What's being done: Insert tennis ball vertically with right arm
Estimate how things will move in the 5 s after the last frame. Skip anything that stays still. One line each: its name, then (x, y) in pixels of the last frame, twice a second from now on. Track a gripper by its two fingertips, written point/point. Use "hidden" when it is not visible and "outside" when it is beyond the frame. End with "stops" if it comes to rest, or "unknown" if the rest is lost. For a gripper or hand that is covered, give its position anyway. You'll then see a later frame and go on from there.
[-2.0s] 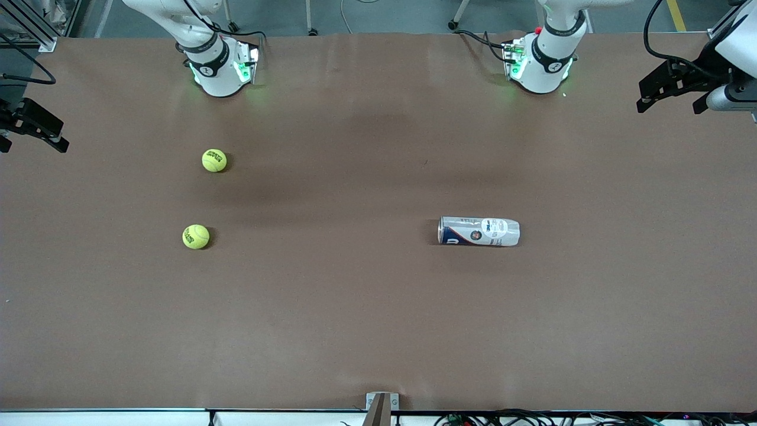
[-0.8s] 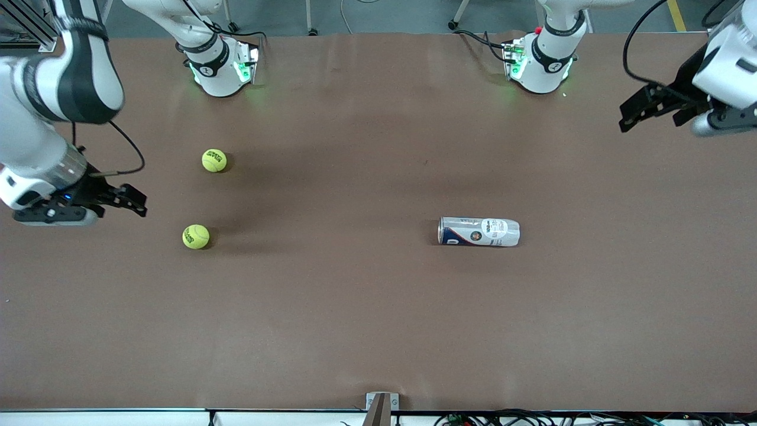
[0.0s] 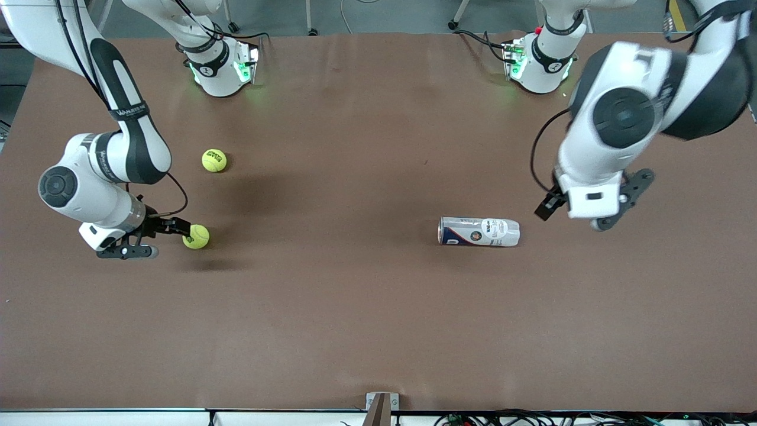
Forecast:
yellow tennis ball: (196, 237) (196, 237) (196, 237) (196, 237) (196, 237) (194, 239) (182, 249) (168, 253) (156, 257) stops
robot's left gripper: (546, 211)/(573, 179) (516, 234)/(527, 199) (489, 241)/(494, 208) (488, 244)/(491, 212) (487, 247)/(487, 215) (484, 248)/(483, 217) stops
robot's right gripper: (155, 234)/(187, 233) (170, 238)/(200, 236) (177, 241)/(207, 239) (180, 243)/(208, 242) (189, 245)/(207, 244) (189, 246)/(207, 245) (170, 261)/(189, 260) (150, 267)/(170, 267) stops

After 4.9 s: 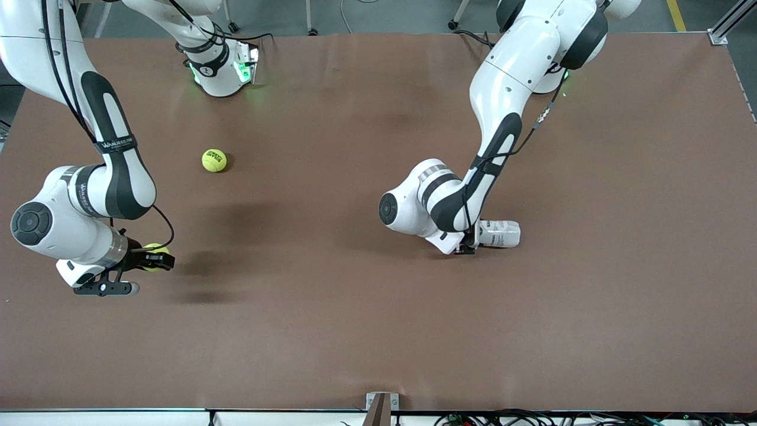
yellow tennis ball: (156, 257) (156, 257) (156, 257) (156, 258) (155, 261) (172, 254) (217, 231) (287, 210) (316, 210) (320, 210) (324, 211)
white and blue tennis ball can: (479, 233) (472, 230) (456, 220) (412, 221) (368, 219) (346, 220) stops
robot's left gripper: (481, 244)/(481, 222) (476, 242)/(477, 221) (459, 231)/(461, 208) (413, 236)/(417, 212) (370, 237)/(373, 213) (342, 235)/(344, 212) stops
robot's right gripper: (148, 267)/(168, 267) (149, 267)/(169, 267) (149, 267)/(169, 267) (148, 268)/(168, 268) (147, 271)/(168, 271) (161, 266)/(181, 269) (209, 239)/(229, 245) (278, 218)/(297, 227) (309, 216)/(327, 226) stops

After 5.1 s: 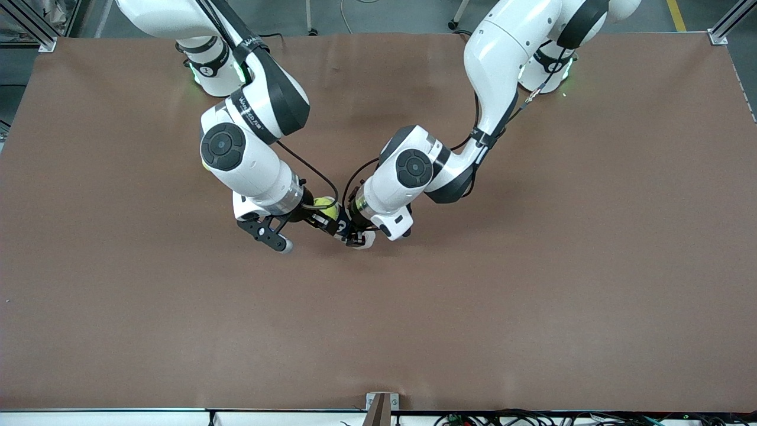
yellow tennis ball: (325, 211) (326, 213) (327, 215) hidden (363, 237) stops
robot's right gripper: (312, 219)/(330, 229) (306, 217)/(324, 227) (299, 211)/(329, 227) (255, 213)/(289, 227) (135, 212)/(171, 216) (149, 204)/(180, 205) (177, 177)/(205, 178) (186, 161)/(213, 163) (200, 158)/(226, 159) stops

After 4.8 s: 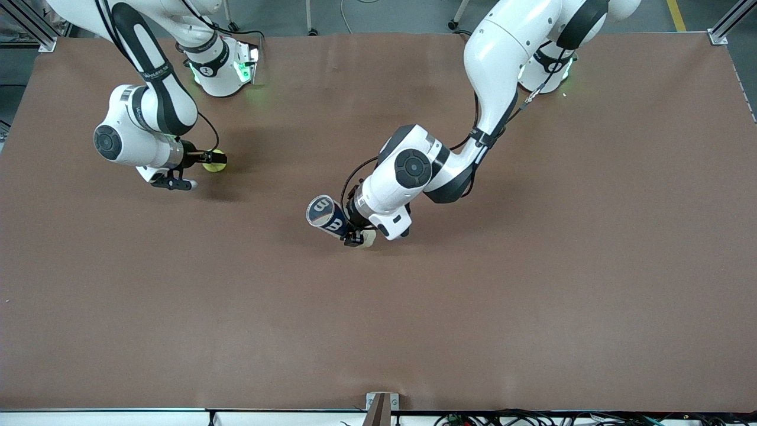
yellow tennis ball: (214, 160) (210, 160) (202, 161) (193, 162) (176, 178) (210, 193) (282, 206) (309, 212) (317, 212) (323, 212) (332, 221)
robot's right gripper: (198, 157)/(224, 159) (200, 159)/(224, 163) (204, 158)/(224, 161) (204, 155)/(219, 157) (160, 183)/(179, 183) (207, 193)/(228, 196) (282, 208)/(303, 213) (307, 214)/(326, 220) (308, 215)/(327, 220) (300, 212)/(332, 221) (295, 212)/(328, 221)

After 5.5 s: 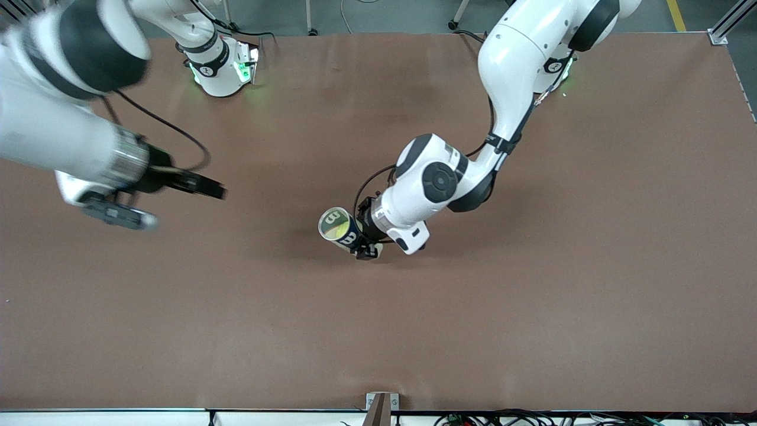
yellow tennis ball: (339, 228) (376, 231) (410, 228) (444, 225) (459, 224) (464, 225) (463, 226) (461, 226) (459, 227) (464, 226) (466, 226)
white and blue tennis ball can: (350, 233) (379, 233) (412, 230) (445, 227) (459, 226) (463, 227) (462, 228) (461, 228) (459, 228) (464, 228) (466, 227)
robot's left gripper: (353, 252)/(354, 226) (378, 253)/(382, 225) (417, 241)/(423, 216) (443, 243)/(449, 219) (461, 245)/(468, 221) (458, 243)/(464, 220) (456, 243)/(463, 219) (456, 247)/(465, 217) (456, 247)/(466, 217) (463, 245)/(473, 216) (466, 247)/(476, 218)
robot's right gripper: (187, 184)/(223, 193) (101, 148)/(145, 155) (52, 173)/(102, 174) (42, 174)/(94, 176) (38, 175)/(90, 176) (38, 175)/(90, 177) (40, 175)/(92, 177) stops

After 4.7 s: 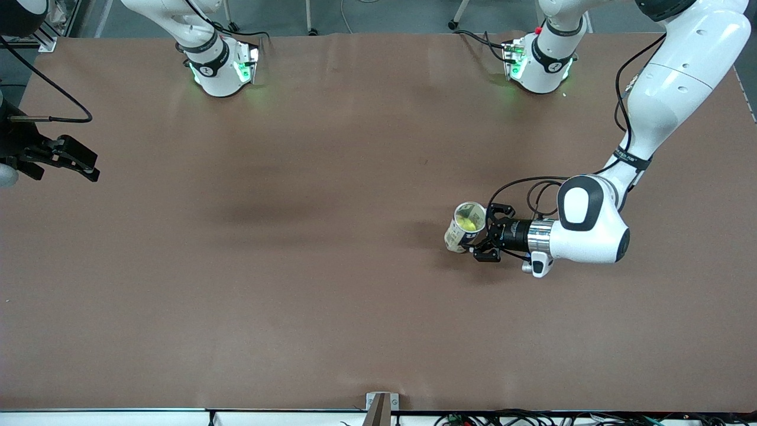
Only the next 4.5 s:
robot's left gripper: (464, 246)/(474, 217) (470, 249)/(479, 219) (494, 259)/(507, 230) (540, 268)/(562, 243) (603, 256)/(637, 246) (632, 203)/(679, 203) (655, 144)/(709, 146) (658, 139)/(710, 141) (670, 105)/(726, 108) (669, 93)/(726, 94)

